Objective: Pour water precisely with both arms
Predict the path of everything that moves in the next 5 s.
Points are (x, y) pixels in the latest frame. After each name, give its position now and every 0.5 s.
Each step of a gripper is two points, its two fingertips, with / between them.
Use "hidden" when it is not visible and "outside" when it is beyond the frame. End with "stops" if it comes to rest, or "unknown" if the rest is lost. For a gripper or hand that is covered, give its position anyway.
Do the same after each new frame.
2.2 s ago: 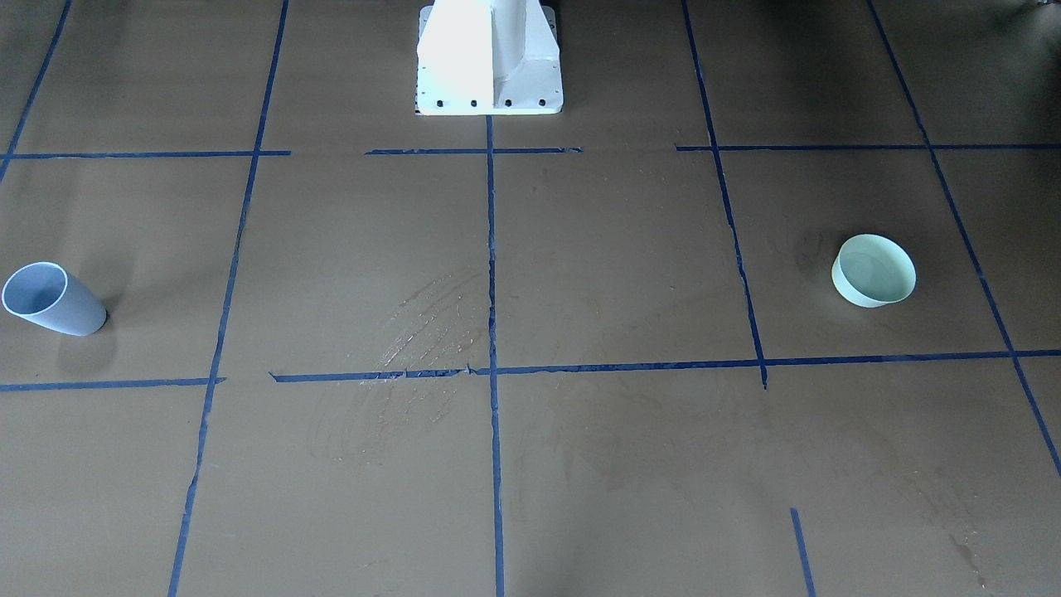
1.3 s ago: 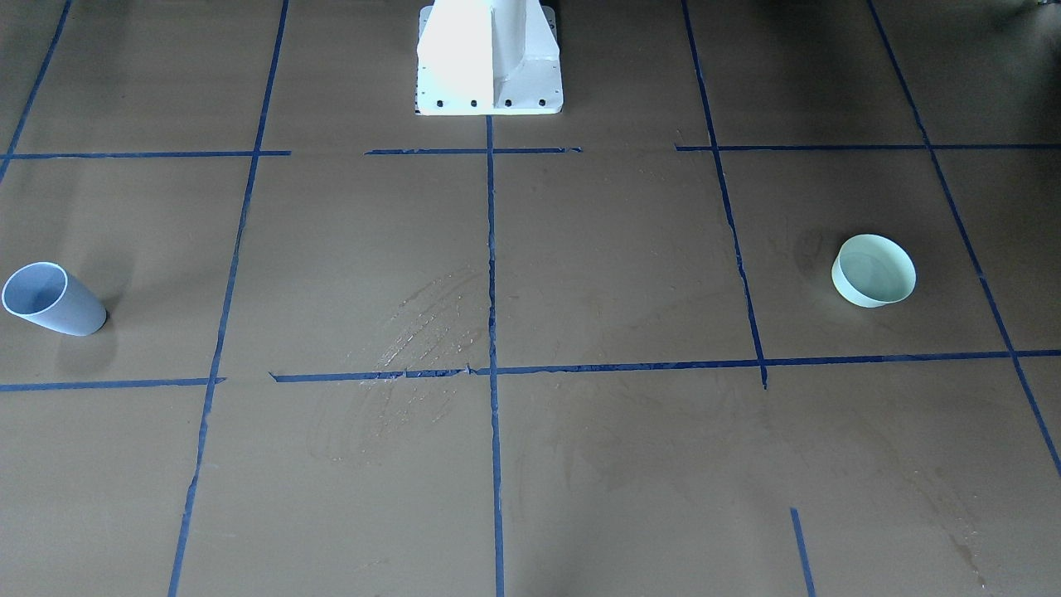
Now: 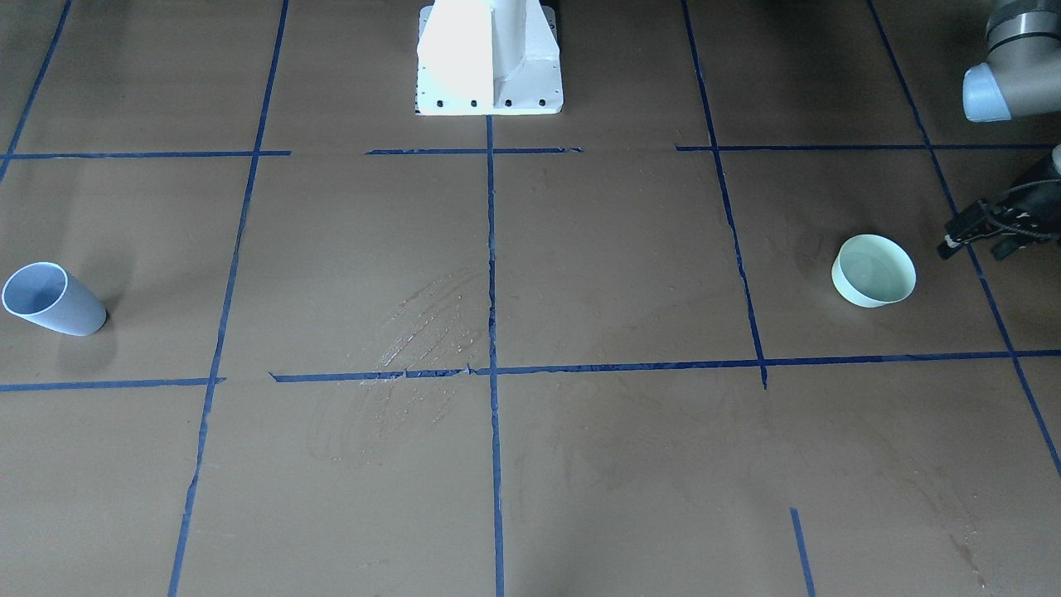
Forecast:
pale green bowl: (874, 270) (874, 270) (871, 270) (863, 270) (854, 270) (788, 280) (671, 287) (558, 291) (534, 296) (509, 300) (491, 303)
robot's left gripper: (996, 257)/(945, 256) (941, 257)/(900, 261) (923, 266)/(887, 270) (901, 273)/(891, 275) (882, 271)/(881, 271) (835, 280)/(833, 280) (698, 290)/(697, 290) (559, 292)/(558, 292) (517, 297)/(515, 297) (526, 300)/(524, 300) (536, 300)/(518, 302)

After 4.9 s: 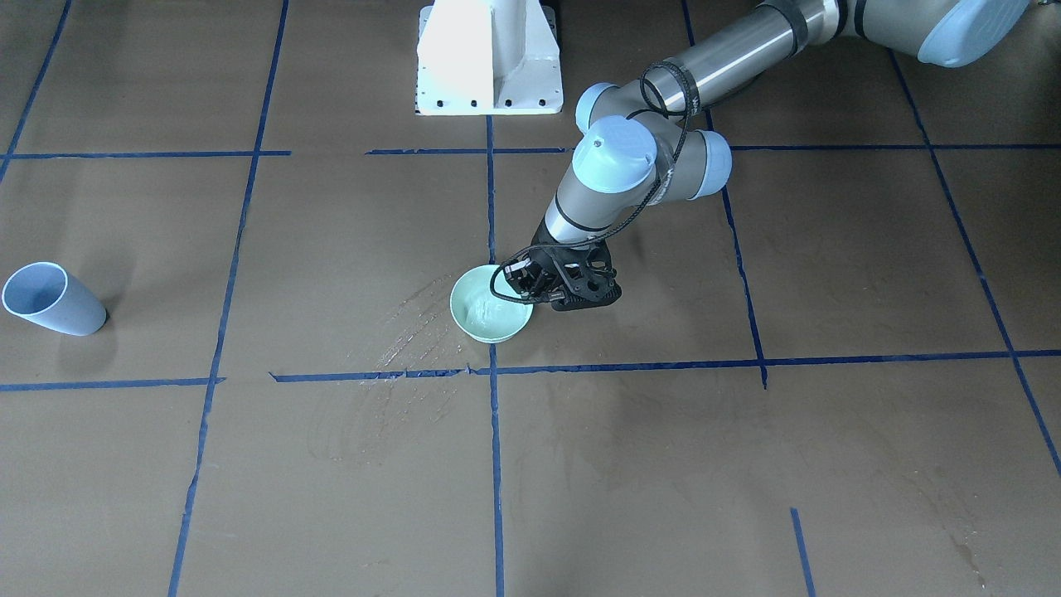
robot's left gripper: (533, 300)/(521, 301) (564, 294)/(519, 300) (668, 259)/(609, 260) (795, 240)/(732, 236) (787, 235)/(726, 237) (779, 233)/(718, 235) stops
robot's right gripper: outside outside outside outside outside (59, 206)/outside (111, 223)/(41, 219) (111, 249)/(44, 241) (94, 265)/(29, 254) (106, 283)/(42, 272) (112, 294)/(48, 283)

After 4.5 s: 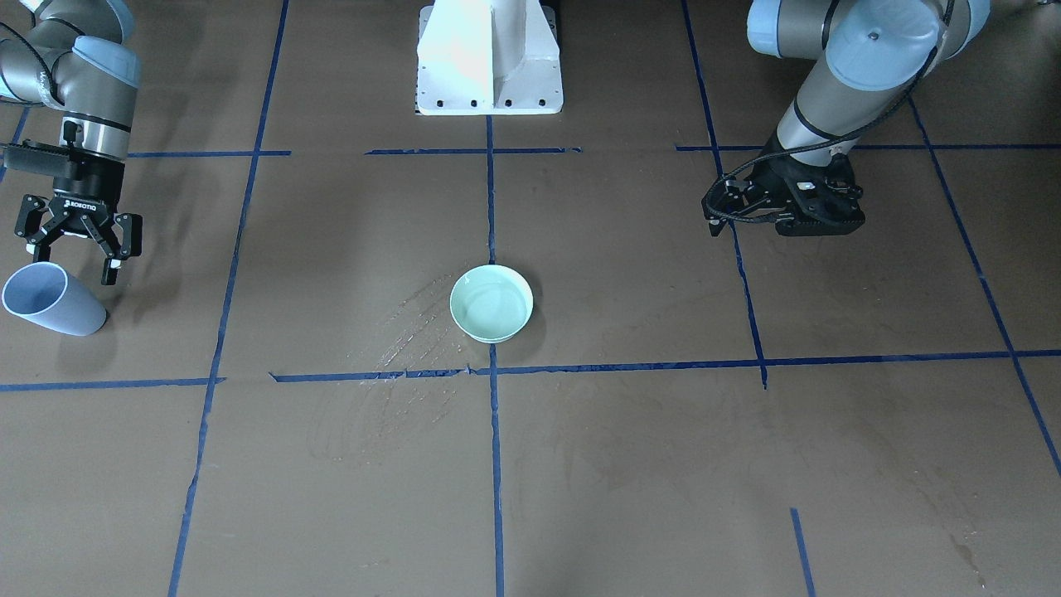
light blue cup: (55, 298) (53, 300) (52, 301) (51, 302) (48, 303) (46, 303) (46, 305) (45, 307) (41, 306) (52, 305) (104, 307)
robot's right gripper: (106, 284)/(42, 273) (113, 295)/(49, 284) (112, 301)/(48, 289) (102, 301)/(37, 288) (94, 302)/(28, 288) (79, 308)/(13, 292) (82, 314)/(17, 299) (83, 321)/(18, 305) (70, 325)/(13, 311) (68, 325)/(10, 310) (85, 326)/(20, 310)

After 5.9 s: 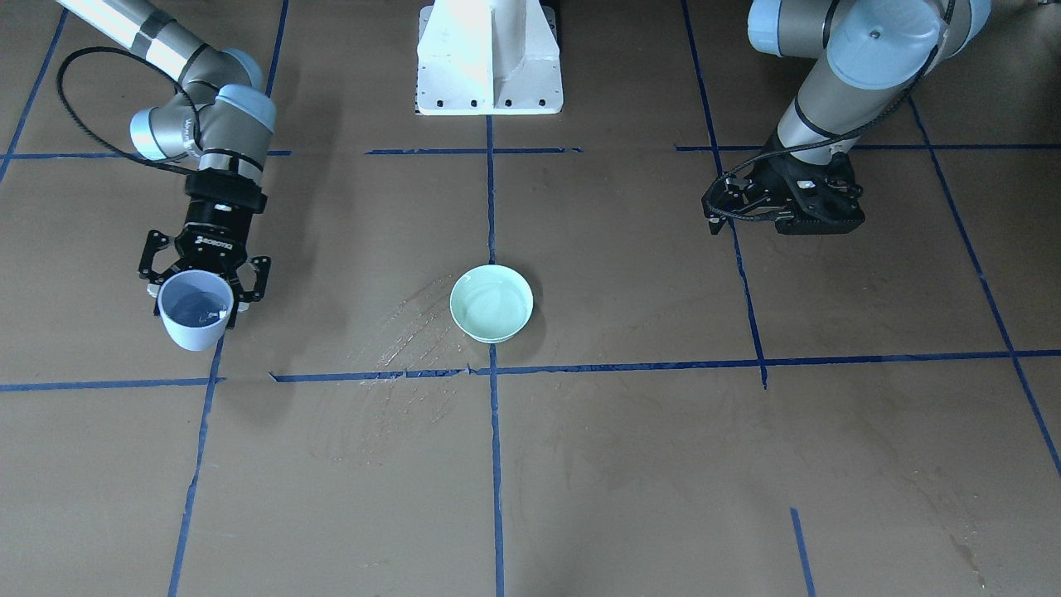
light blue cup: (196, 308) (265, 299) (334, 290) (403, 280) (414, 277) (417, 275) (415, 275) (416, 275) (422, 273) (425, 270) (393, 264)
robot's right gripper: (226, 328)/(161, 317) (325, 315)/(267, 302) (384, 306)/(333, 292) (420, 298)/(378, 283) (433, 293)/(399, 276) (431, 293)/(403, 274) (429, 293)/(405, 275) (429, 293)/(405, 275) (433, 293)/(407, 274) (447, 289)/(408, 272) (429, 281)/(374, 269)

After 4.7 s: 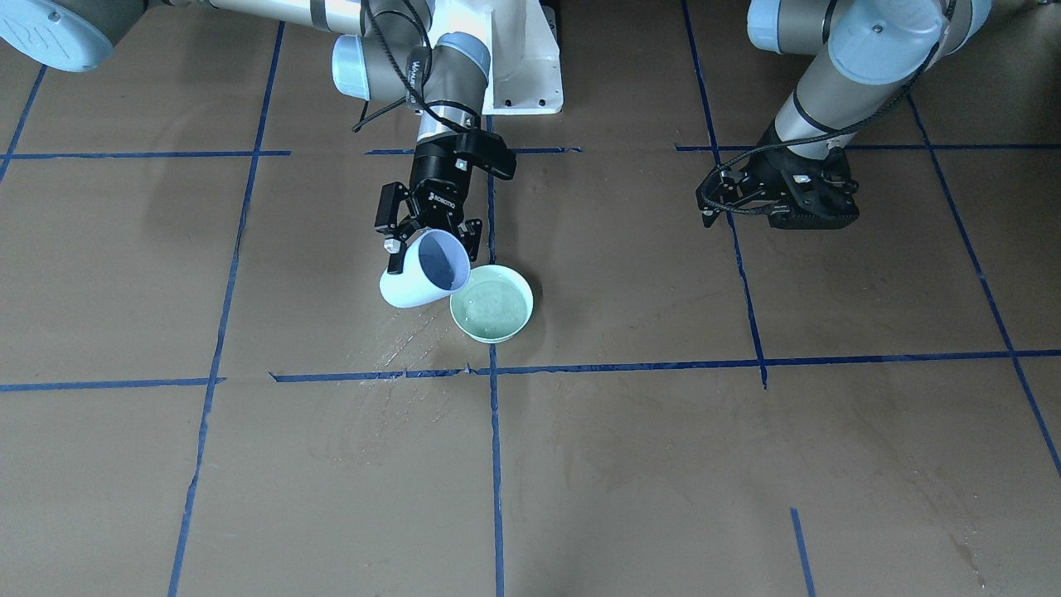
light blue cup: (426, 269) (369, 260) (268, 258) (144, 260) (82, 286) (49, 298) (32, 302) stops
robot's right gripper: (444, 288)/(399, 273) (407, 277)/(347, 267) (312, 279)/(249, 275) (183, 278)/(119, 274) (114, 302)/(51, 297) (78, 315)/(17, 309) (64, 317)/(4, 311) (58, 317)/outside (61, 317)/(1, 312) (67, 314)/outside (52, 309)/outside

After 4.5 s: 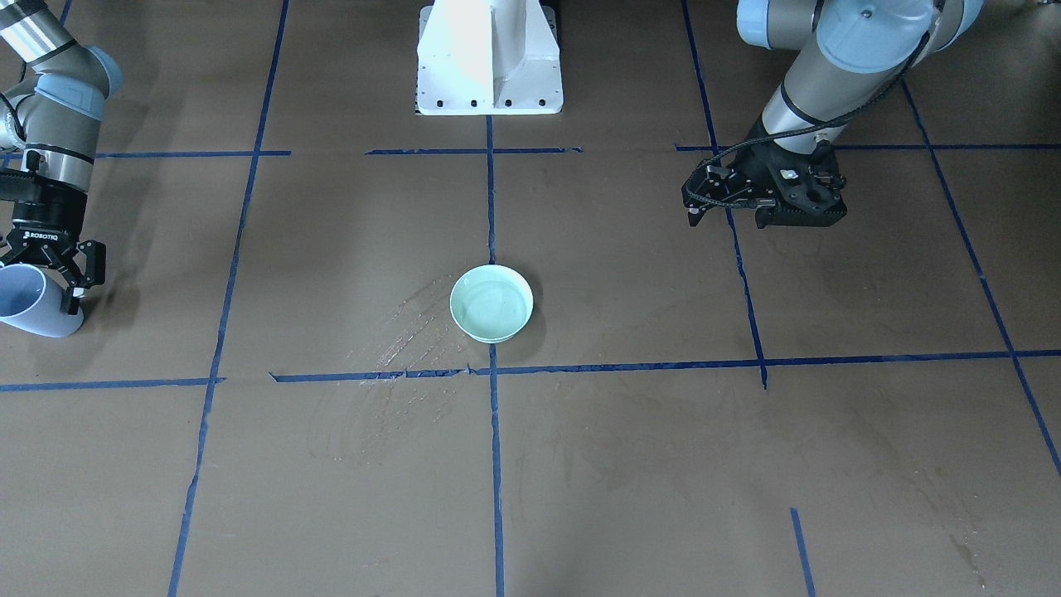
robot's left gripper: (752, 226)/(690, 224) (752, 226)/(690, 224) (752, 225)/(690, 223) (752, 225)/(690, 223) (752, 225)/(690, 223) (752, 225)/(690, 223) (752, 225)/(690, 223) (743, 225)/(681, 223) (685, 230)/(624, 231) (629, 251)/(569, 256) (587, 279)/(529, 287)
robot's right gripper: (67, 314)/outside (50, 308)/outside (34, 299)/outside (41, 295)/outside (44, 289)/outside (48, 281)/outside outside outside outside outside outside

